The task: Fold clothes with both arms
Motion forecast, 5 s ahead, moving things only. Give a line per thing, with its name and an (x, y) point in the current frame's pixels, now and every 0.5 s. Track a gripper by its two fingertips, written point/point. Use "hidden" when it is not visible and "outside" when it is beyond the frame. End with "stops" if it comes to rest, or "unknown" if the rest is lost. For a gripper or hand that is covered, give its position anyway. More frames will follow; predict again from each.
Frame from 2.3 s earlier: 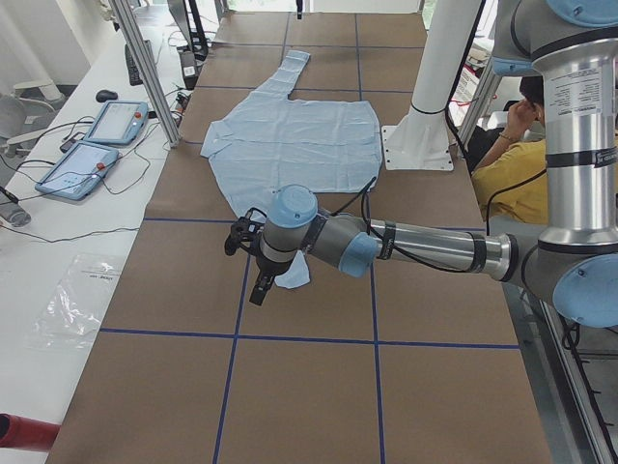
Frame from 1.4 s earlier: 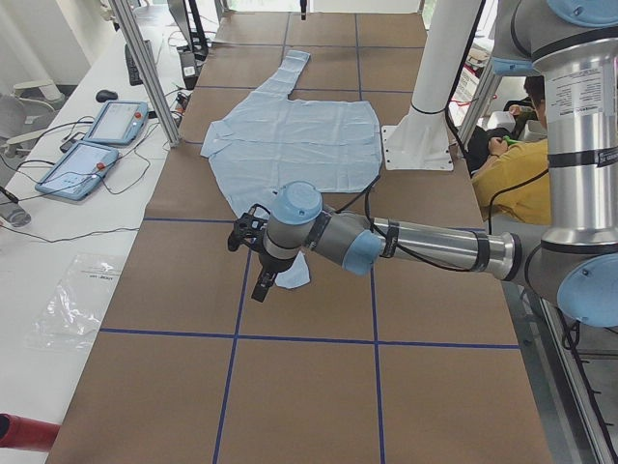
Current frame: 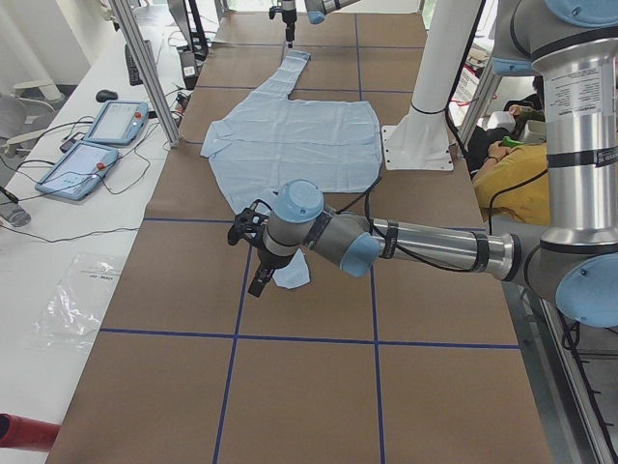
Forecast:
robot's right gripper: (291, 49)/(293, 41) (291, 53)/(293, 46) (292, 54)/(293, 48) (292, 55)/(294, 50) (292, 55)/(293, 52) (287, 51)/(287, 51) (283, 48)/(283, 48) (280, 74)/(280, 74) (263, 100)/(263, 100) (260, 122)/(260, 122) (259, 137)/(259, 137)

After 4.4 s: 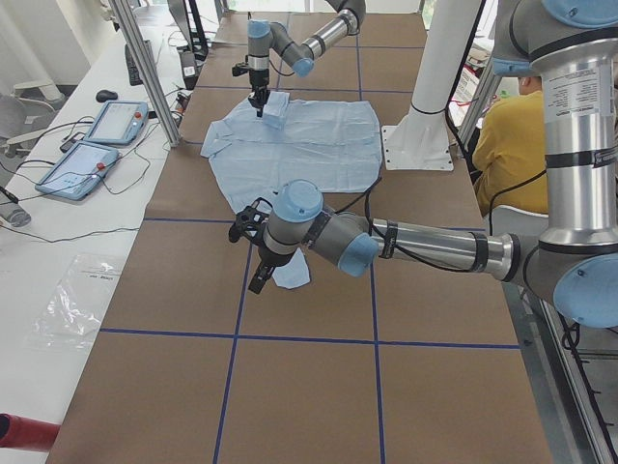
robot's left gripper: (256, 288)/(273, 260) (257, 287)/(274, 260) (257, 287)/(274, 259) (258, 286)/(272, 258) (265, 288)/(274, 260) (283, 293)/(285, 266) (287, 293)/(289, 270) (286, 293)/(288, 275) (286, 292)/(288, 277) (289, 291)/(290, 277) (289, 276)/(289, 276)
robot's right gripper: (260, 117)/(260, 117) (259, 134)/(259, 133) (258, 141)/(258, 140) (259, 144)/(260, 144) (253, 146)/(262, 142) (251, 134)/(266, 129) (254, 124)/(269, 120) stops

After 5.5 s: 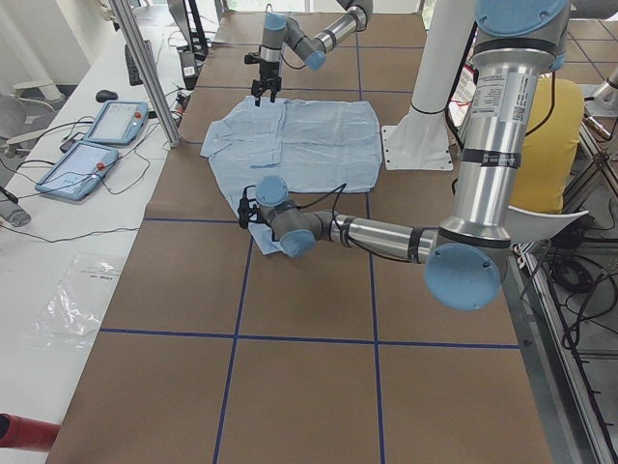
light blue shirt: (289, 158) (290, 151) (292, 148) stops
robot's left gripper: (278, 226)/(278, 226) (286, 156)/(286, 156) (296, 113)/(296, 113) (295, 99)/(295, 99) (297, 97)/(295, 92) (303, 93)/(295, 74) (306, 114)/(301, 93) (297, 136)/(296, 114) (296, 141)/(296, 120) stops
robot's right gripper: (259, 106)/(272, 102) (266, 83)/(277, 79) (276, 68)/(283, 62) (281, 63)/(287, 56) (281, 63)/(288, 56) (291, 69)/(298, 63) (317, 89)/(326, 82) (349, 102)/(359, 95) (363, 105)/(373, 98) stops

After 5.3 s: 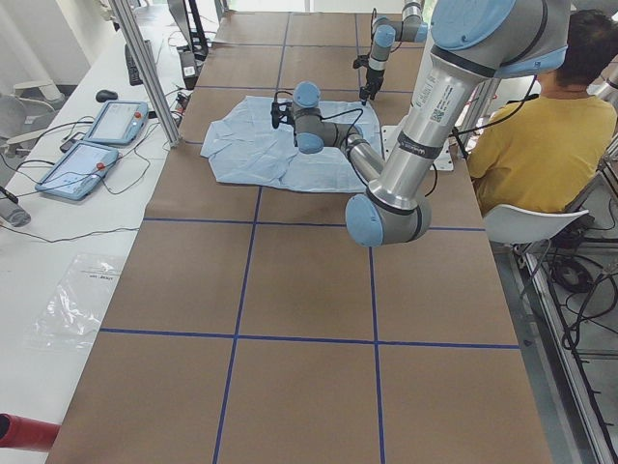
light blue shirt: (295, 144) (295, 144) (295, 144) (295, 144) (295, 144) (295, 144) (295, 142) (295, 140) (295, 139) (288, 139) (279, 139)
robot's left gripper: (296, 143)/(296, 121) (296, 143)/(296, 121) (302, 146)/(300, 124) (329, 165)/(326, 144) (352, 184)/(348, 166) (366, 194)/(361, 178) (368, 193)/(365, 184) (368, 185)/(368, 185) (377, 164)/(377, 164) (368, 141)/(368, 141) (333, 132)/(333, 131)
robot's right gripper: (363, 106)/(371, 100) (366, 105)/(369, 103) (367, 103)/(367, 103) (366, 101)/(366, 101) (366, 101)/(366, 101) (365, 100)/(365, 100) (365, 100)/(365, 100) (365, 100)/(365, 100) (368, 90)/(368, 90) (356, 76)/(356, 76) (334, 61)/(334, 61)

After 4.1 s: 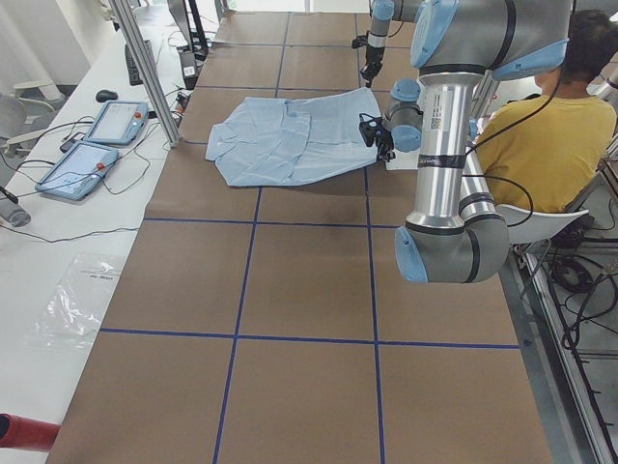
light blue shirt: (295, 138) (286, 139) (278, 139) (272, 140) (268, 142) (266, 142) stops
robot's left gripper: (378, 159)/(378, 159) (364, 138)/(364, 138) (325, 133)/(325, 133) (288, 146)/(288, 146) (263, 157)/(262, 157) (247, 165)/(247, 165) (237, 174)/(237, 174) (233, 176)/(233, 176) (232, 180)/(232, 179) (227, 182)/(224, 171) (225, 182)/(222, 170)
robot's right gripper: (368, 88)/(368, 88) (352, 73)/(352, 73) (329, 61)/(329, 61) (304, 69)/(304, 69) (280, 74)/(280, 74) (265, 82)/(265, 82) (256, 86)/(256, 86) (252, 90)/(252, 90) (251, 92)/(253, 91) (247, 90)/(260, 88) (280, 93)/(295, 89)

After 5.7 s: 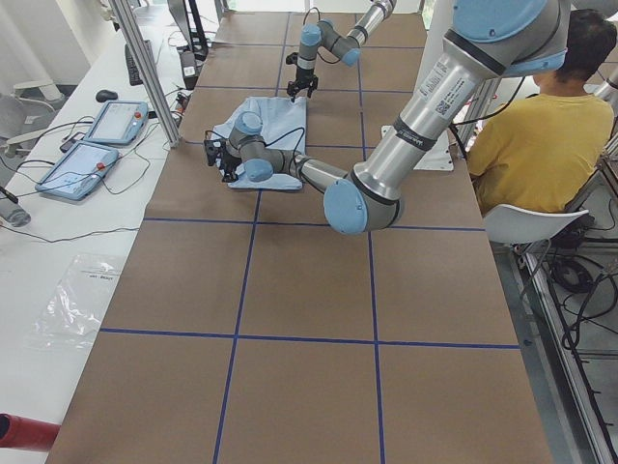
light blue shirt: (263, 144) (268, 143) (273, 141) (283, 138) (309, 131) (332, 125) stops
robot's left gripper: (225, 181)/(222, 170) (225, 181)/(222, 169) (225, 180)/(223, 168) (234, 169)/(231, 157) (255, 158)/(252, 146) (280, 159)/(276, 145) (307, 164)/(301, 151) (318, 170)/(312, 158) (321, 174)/(313, 161) (324, 176)/(317, 164) (324, 174)/(320, 169)
robot's right gripper: (294, 102)/(308, 98) (298, 104)/(306, 101) (305, 101)/(306, 101) (343, 100)/(343, 100) (387, 100)/(387, 100) (387, 100)/(392, 95) (352, 91)/(368, 84) (331, 90)/(347, 86) (328, 91)/(344, 87) (325, 94)/(341, 90) (324, 95)/(341, 91)

